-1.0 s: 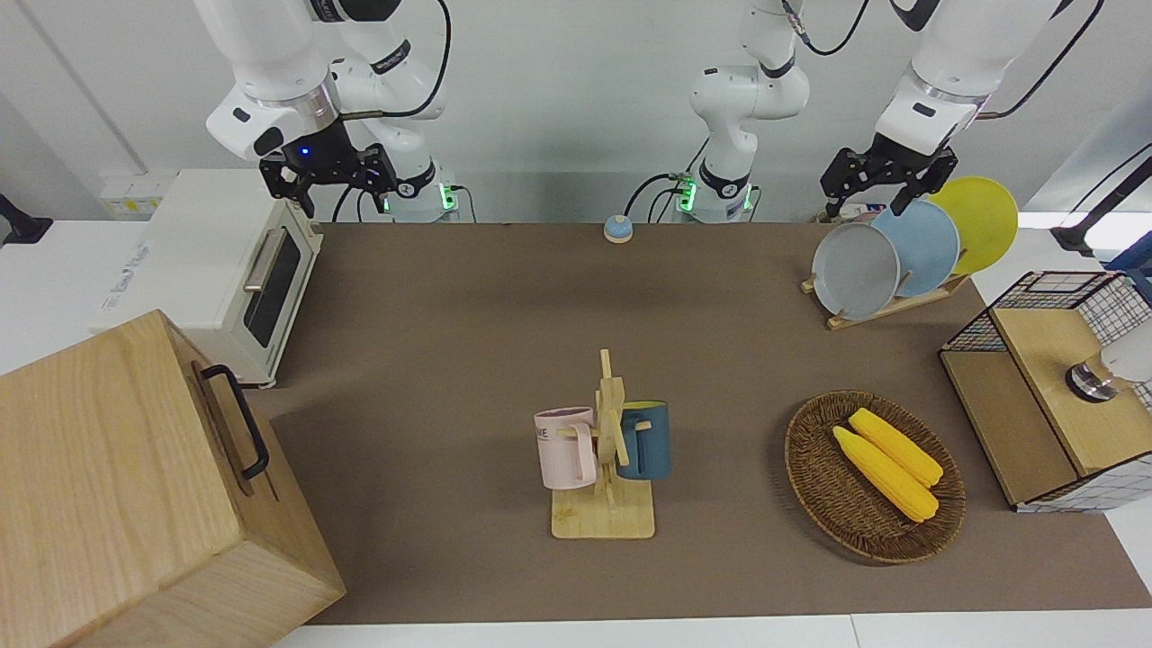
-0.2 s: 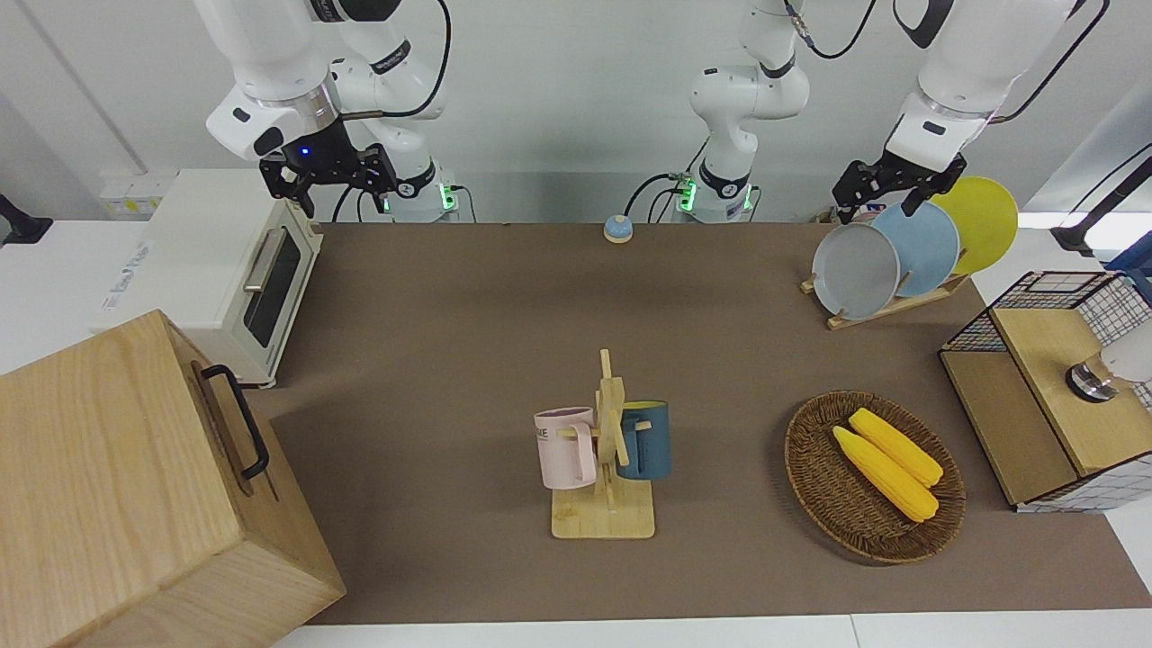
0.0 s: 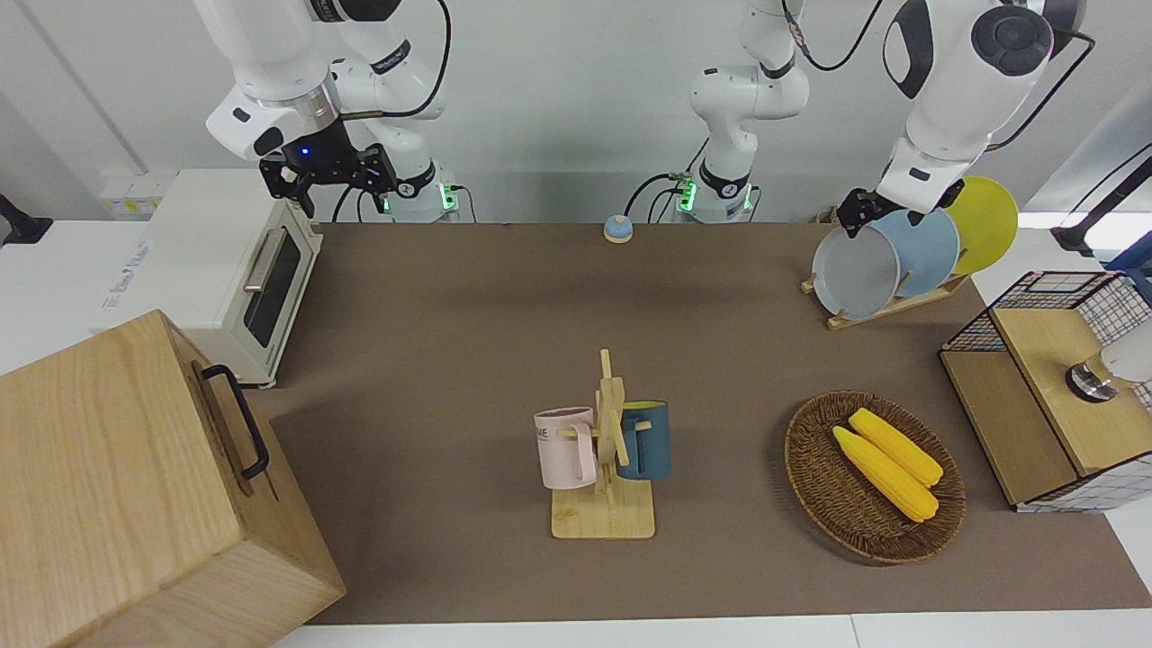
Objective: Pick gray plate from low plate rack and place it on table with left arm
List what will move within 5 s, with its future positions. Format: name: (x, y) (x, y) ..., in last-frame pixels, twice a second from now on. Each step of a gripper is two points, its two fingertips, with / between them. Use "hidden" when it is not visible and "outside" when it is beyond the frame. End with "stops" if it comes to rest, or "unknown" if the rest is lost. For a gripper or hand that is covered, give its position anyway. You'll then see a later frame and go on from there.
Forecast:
gray plate: (855, 270) (855, 270) (855, 270) (855, 270) (855, 270) (858, 272) (871, 270) (878, 255) (840, 254) (785, 265) (741, 281)
right gripper: (851, 238)/(913, 225) (859, 246)/(905, 234) (871, 252)/(897, 238) (868, 257)/(883, 244) (864, 255)/(873, 247) (865, 252)/(870, 246) (875, 248)/(880, 243) (886, 234)/(891, 228) (859, 238)/(857, 229) (806, 251)/(806, 244) (758, 268)/(758, 261)

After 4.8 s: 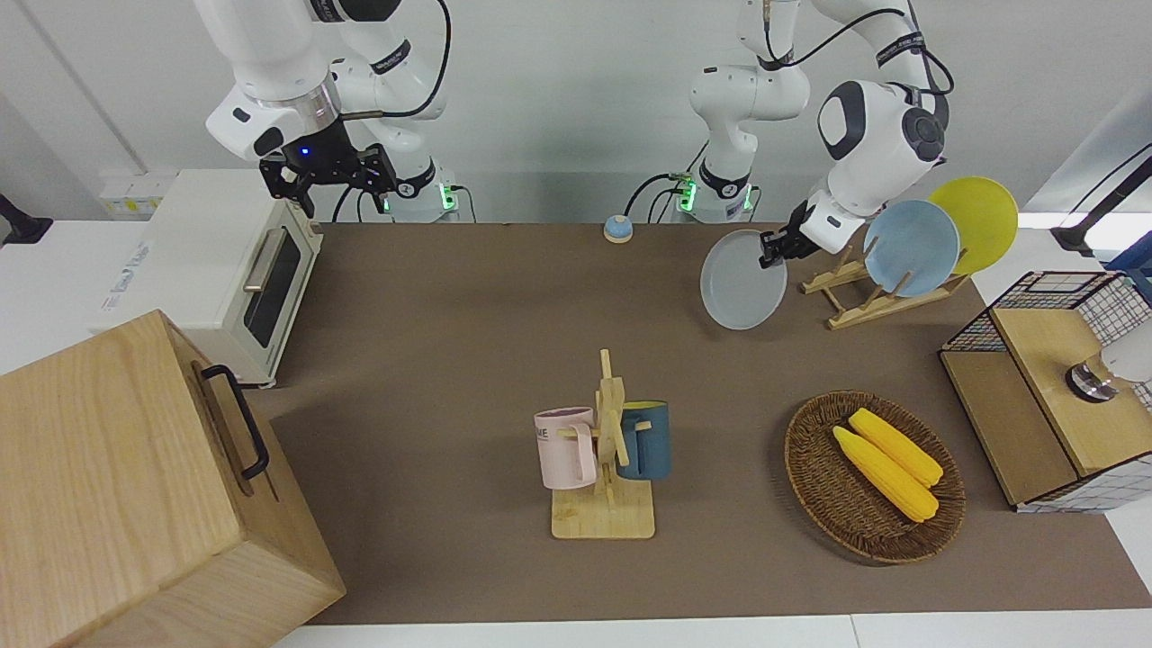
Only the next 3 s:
gray plate: (743, 279) (737, 283) (731, 288) (724, 299) (720, 307) stops
right gripper: (763, 266)/(763, 259) (750, 271)/(750, 263) (737, 276)/(736, 268) (729, 282)/(747, 274) (763, 277)/(810, 270) (806, 251)/(858, 243) (822, 229)/(877, 220)

